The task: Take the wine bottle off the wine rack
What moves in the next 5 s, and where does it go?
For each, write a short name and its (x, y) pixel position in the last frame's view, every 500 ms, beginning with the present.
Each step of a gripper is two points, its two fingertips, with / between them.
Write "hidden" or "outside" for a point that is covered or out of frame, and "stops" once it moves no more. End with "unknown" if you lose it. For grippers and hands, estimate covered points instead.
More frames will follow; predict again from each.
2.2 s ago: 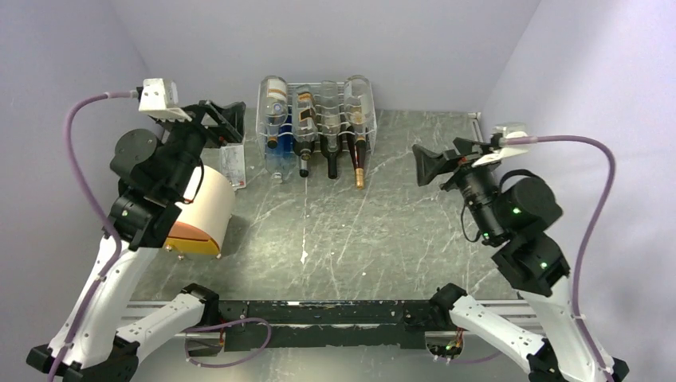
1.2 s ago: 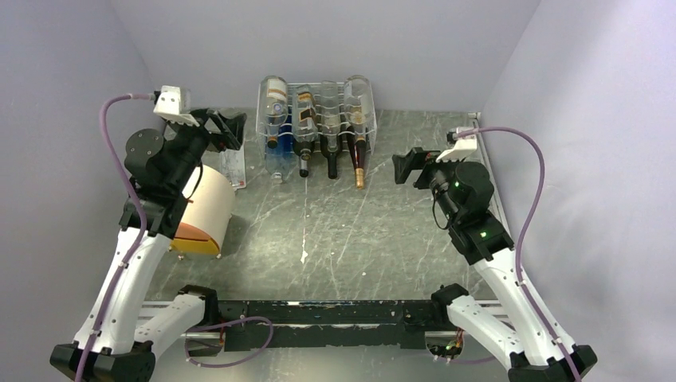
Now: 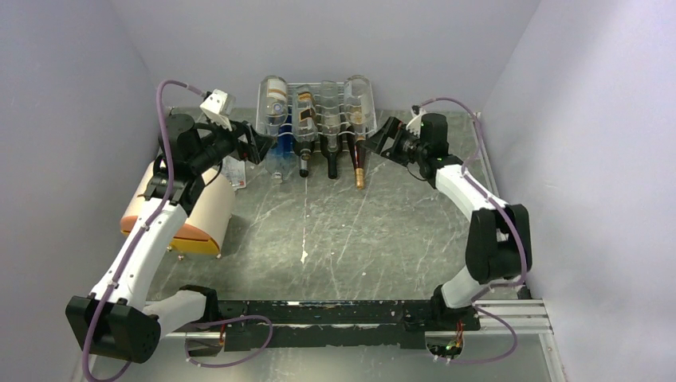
robot's right gripper: (362, 144)/(381, 153) (351, 136)/(362, 147) (349, 134)/(355, 143) (349, 132)/(352, 139) (349, 130)/(351, 136) (350, 128)/(351, 135) (350, 127)/(351, 134) (351, 125)/(351, 132) (352, 120)/(352, 127) (354, 116)/(353, 124) (354, 123)/(353, 130)

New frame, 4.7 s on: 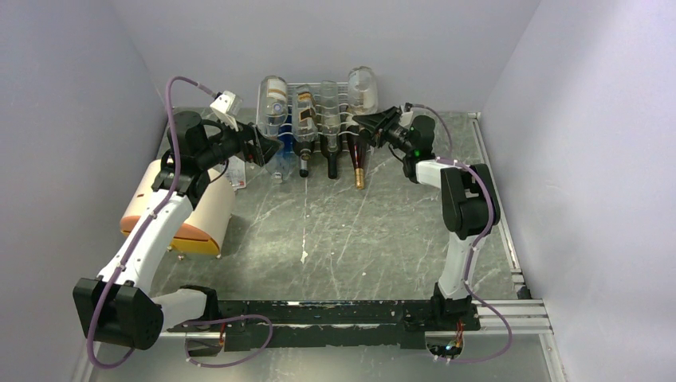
round clear bottle with dark cap: (363, 99) (361, 112) (358, 138) (355, 165) (351, 188) (349, 201) (371, 208) (406, 197) (439, 168) (457, 159) (458, 155)
robot's left gripper: (262, 132)/(283, 144) (262, 133)/(283, 144) (265, 134)/(285, 146) (284, 142)/(301, 158) (319, 168)/(330, 190) (330, 181)/(342, 202) (324, 171)/(340, 190) (314, 160)/(332, 181) (310, 158)/(330, 178) stops
robot's right gripper: (354, 117)/(353, 125) (353, 128)/(352, 136) (354, 136)/(353, 144) (355, 182)/(355, 190) (361, 216)/(366, 224) (366, 205)/(375, 208) (377, 195)/(388, 193) (410, 181)/(422, 181) (450, 144)/(460, 148) (467, 138)/(476, 142) (473, 132)/(473, 132)

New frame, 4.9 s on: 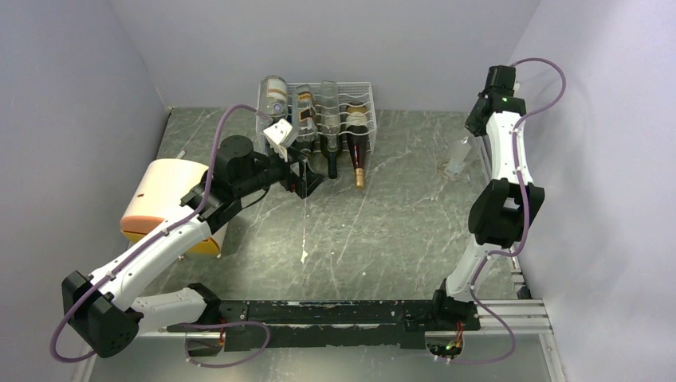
slim clear unlabelled bottle: (330, 110) (330, 110) (330, 110) (330, 110) (330, 110) (330, 110) (330, 110) (331, 112) (338, 119) (341, 116) (357, 116)
robot's left gripper: (307, 156)/(328, 176) (308, 157)/(328, 176) (308, 158)/(329, 177) (270, 145)/(300, 155) (260, 146)/(291, 154) (263, 148)/(293, 156) (263, 147)/(293, 155) (264, 148)/(294, 156) (268, 149)/(297, 158) stops
robot's right gripper: (472, 131)/(474, 132) (462, 132)/(468, 135) (443, 122)/(461, 129) (340, 156)/(362, 157) (320, 147)/(340, 150) (319, 145)/(336, 148) (323, 145)/(335, 148) (325, 146)/(333, 149) (340, 141)/(344, 146) (347, 139)/(350, 145) (367, 142)/(369, 149)

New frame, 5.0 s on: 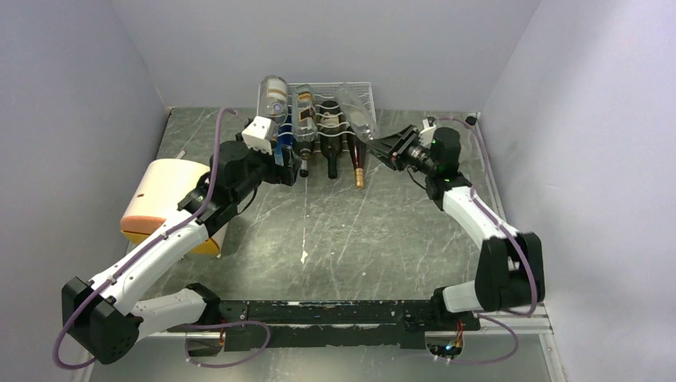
slim clear unlabelled bottle: (358, 116) (352, 171) (347, 217) (349, 223) (352, 225) (341, 220) (334, 224) (334, 224) (426, 197) (450, 189) (454, 182)
robot's left gripper: (272, 151)/(300, 160) (283, 149)/(309, 162) (330, 183)/(345, 203) (350, 207)/(360, 237) (348, 214)/(354, 234) (349, 204)/(359, 222) (346, 200)/(356, 213) (346, 199)/(359, 218) (333, 179)/(353, 201) (320, 166)/(343, 188) (314, 163)/(339, 185)
robot's right gripper: (368, 143)/(371, 149) (378, 190)/(382, 194) (372, 224)/(378, 227) (370, 231)/(376, 233) (372, 230)/(378, 232) (372, 194)/(388, 197) (362, 173)/(378, 171) (353, 176)/(359, 175) (420, 163)/(429, 168) (482, 170)/(489, 178) (481, 157)/(487, 165)

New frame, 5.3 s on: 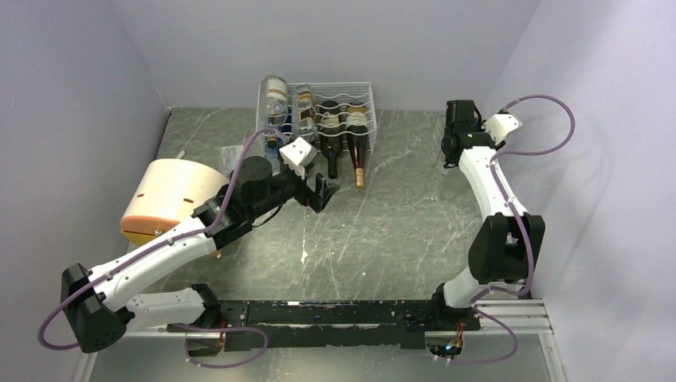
robot's left gripper: (314, 163)/(338, 185) (314, 163)/(338, 185) (312, 163)/(335, 184) (310, 162)/(334, 183) (296, 157)/(323, 176) (263, 151)/(297, 163) (258, 150)/(292, 160) (260, 151)/(294, 161) stops
robot's right gripper: (480, 151)/(486, 158) (480, 149)/(486, 157) (476, 147)/(484, 157) (471, 133)/(489, 155) (439, 128)/(468, 144) (314, 146)/(342, 150) (295, 148)/(318, 160) (297, 139)/(309, 148) (300, 139)/(306, 144) (313, 131)/(318, 137) (312, 132)/(316, 139)

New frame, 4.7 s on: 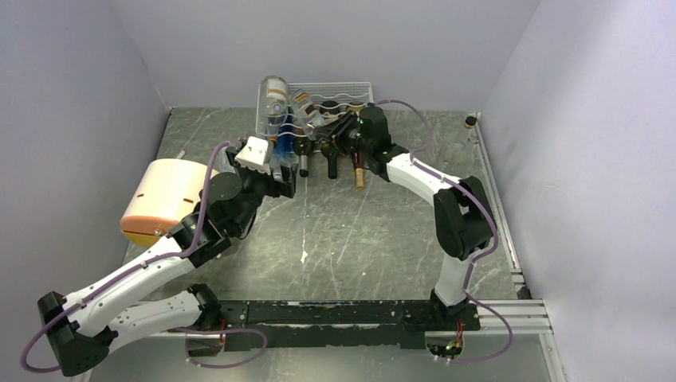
clear bottle with black and gold label: (309, 116) (311, 117) (324, 103) (329, 102) (331, 140) (335, 188) (340, 201) (339, 204) (337, 205) (331, 205) (330, 207)
robot's left gripper: (263, 152)/(296, 162) (265, 153)/(298, 163) (267, 154)/(300, 165) (270, 154)/(303, 166) (292, 158)/(320, 180) (326, 187)/(340, 218) (335, 190)/(346, 220) (340, 190)/(350, 218) (346, 200)/(354, 224) (345, 199)/(355, 222) (342, 193)/(356, 213)
robot's right gripper: (315, 131)/(319, 137) (315, 129)/(318, 136) (331, 119)/(333, 126) (340, 119)/(341, 127) (346, 154)/(348, 162) (351, 197)/(353, 205) (354, 207)/(357, 216) (355, 207)/(358, 215) (356, 206)/(361, 220) (369, 177)/(392, 185) (373, 193)/(395, 174)

